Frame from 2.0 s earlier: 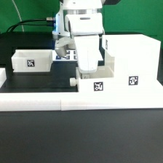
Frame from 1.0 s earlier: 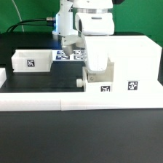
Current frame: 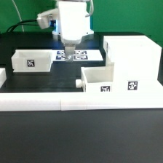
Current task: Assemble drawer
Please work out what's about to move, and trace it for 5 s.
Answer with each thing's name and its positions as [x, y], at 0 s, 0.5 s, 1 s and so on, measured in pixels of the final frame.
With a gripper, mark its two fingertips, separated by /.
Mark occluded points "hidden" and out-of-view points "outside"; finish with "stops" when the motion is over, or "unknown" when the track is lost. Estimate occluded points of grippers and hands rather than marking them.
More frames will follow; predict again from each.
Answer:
white drawer with knob: [101, 82] [101, 82] [103, 82] [109, 82] [119, 82] [124, 82] stops
gripper: [70, 59]/[68, 53] [60, 67]/[57, 60] [56, 82]/[52, 72] [73, 86]/[70, 75] [89, 85]/[86, 74] [94, 84]/[92, 73] [69, 74]/[70, 64] [45, 59]/[50, 51] [41, 59]/[51, 51] [33, 57]/[50, 50] [31, 54]/[53, 49]

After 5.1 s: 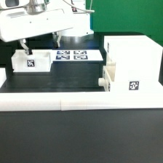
white drawer with knob: [32, 61] [32, 61] [32, 61] [32, 61] [32, 61] [32, 61] [34, 61] [35, 61] [42, 57] [53, 54] [63, 55]
gripper: [31, 54]/[53, 49] [34, 52]/[57, 49] [41, 56]/[63, 54] [40, 60]/[61, 57] [42, 61]/[64, 59] [38, 62]/[59, 61] [48, 62]/[55, 62] [50, 62]/[52, 62] [55, 57]/[57, 57] [70, 50]/[72, 49] [77, 52]/[78, 52]

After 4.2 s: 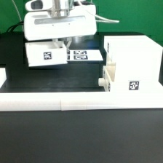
white drawer with knob: [46, 53] [57, 54] [68, 55] [66, 57] [67, 59] [72, 59] [76, 61] [79, 63] [80, 64] [82, 64] [85, 64]
gripper: [63, 53]/[64, 53] [73, 50]/[75, 49] [84, 54]/[85, 53] [84, 54]/[86, 54] [74, 57]/[75, 56] [74, 57]/[75, 57] [74, 57]/[74, 57] [74, 59]/[74, 59] [77, 60]/[77, 60] [79, 60]/[80, 60] [81, 60]/[82, 60]

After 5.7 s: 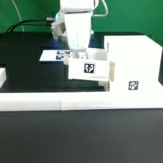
white drawer with knob: [89, 64] [91, 64] [91, 64] [90, 65] [92, 65] [93, 65] [92, 65] [93, 65] [93, 65] [96, 65] [99, 65]
gripper: [83, 60]/[83, 60] [84, 60]/[84, 59] [84, 61]/[85, 60] [82, 61]/[82, 60] [83, 61]/[83, 61] [85, 61]/[85, 61] [82, 62]/[82, 61] [82, 62]/[82, 61] [82, 62]/[81, 62] [86, 62]/[85, 61] [91, 62]/[91, 61]

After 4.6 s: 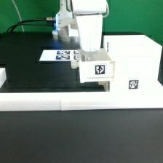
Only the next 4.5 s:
white drawer with knob: [98, 65] [99, 65] [100, 65] [99, 65] [99, 65] [99, 65] [108, 65] [122, 65] [126, 64] [126, 64]
gripper: [88, 62]/[87, 61] [90, 61]/[90, 61] [90, 60]/[89, 54] [80, 51]/[79, 44] [67, 53]/[67, 46] [62, 65]/[63, 56] [77, 66]/[79, 56] [91, 66]/[93, 55] [95, 66]/[98, 55] [79, 63]/[84, 52]

